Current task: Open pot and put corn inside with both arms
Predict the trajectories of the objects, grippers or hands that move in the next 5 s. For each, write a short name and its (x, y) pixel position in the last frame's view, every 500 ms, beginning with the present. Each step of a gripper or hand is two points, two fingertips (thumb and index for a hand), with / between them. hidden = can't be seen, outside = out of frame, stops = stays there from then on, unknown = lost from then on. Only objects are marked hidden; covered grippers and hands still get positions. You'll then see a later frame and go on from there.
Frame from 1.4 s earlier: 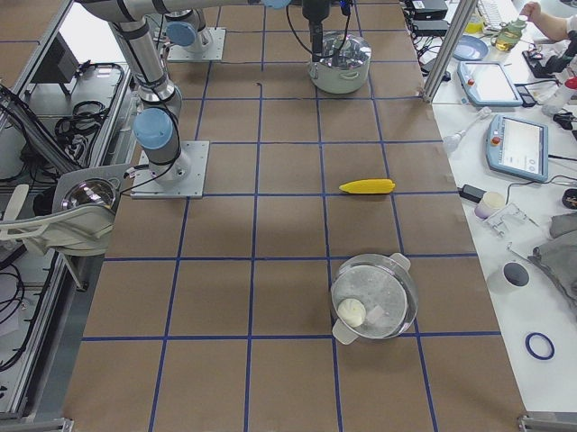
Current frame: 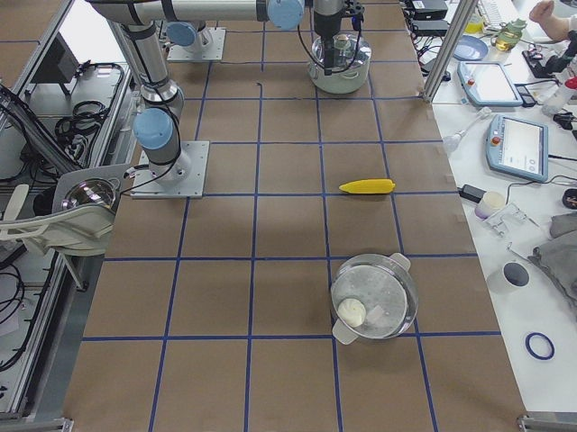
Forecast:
yellow corn cob: (368, 186) (368, 186) (368, 186) (368, 186) (368, 186) (368, 186) (368, 186) (366, 158) (365, 126) (363, 96) (353, 78)
right gripper: (328, 75)/(328, 64) (348, 108)/(348, 97) (364, 140)/(363, 128) (371, 169)/(370, 156) (377, 194)/(376, 181) (376, 194)/(375, 181) (375, 193)/(374, 182) (374, 164)/(373, 154) (373, 131)/(372, 121) (371, 99)/(370, 90) (360, 81)/(359, 72)
left gripper: outside outside outside outside outside outside (337, 28)/(336, 20) (339, 32)/(338, 25) (340, 38)/(339, 31) (342, 41)/(341, 35) (340, 29)/(339, 24)

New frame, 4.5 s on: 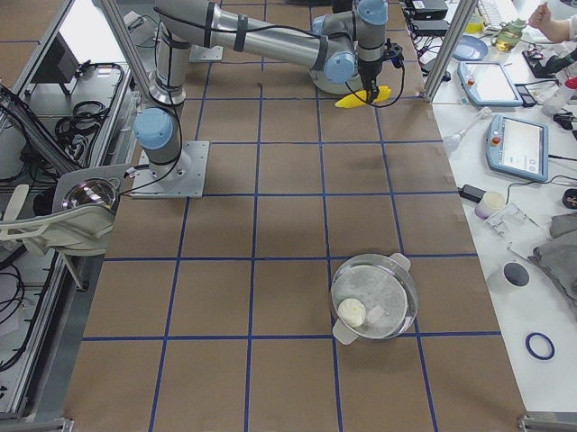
yellow corn cob: (363, 97) (354, 79) (346, 62) (339, 47) (335, 40) (336, 46) (338, 54) (341, 62) stops
right gripper: (371, 101)/(371, 92) (361, 83)/(360, 74) (352, 66)/(350, 57) (344, 52)/(343, 43) (339, 46)/(338, 37) (340, 50)/(339, 41) (346, 50)/(345, 41) (351, 50)/(350, 41) (340, 50)/(339, 40) (329, 49)/(327, 40) (324, 53)/(322, 44)
left gripper: (342, 42)/(341, 36) (340, 30)/(339, 25) (336, 21)/(335, 15) (329, 16)/(328, 10) (321, 16)/(320, 11) (318, 23)/(317, 17) outside outside outside outside outside
human hand: (537, 11)/(545, 4) (535, 9)/(542, 2) (534, 7)/(540, 1) (533, 7)/(540, 1) (533, 7)/(539, 1) (532, 8)/(538, 2) (531, 7)/(537, 1) (530, 7)/(536, 1) (536, 17)/(537, 15) (541, 28)/(538, 29) (537, 31)/(533, 31)

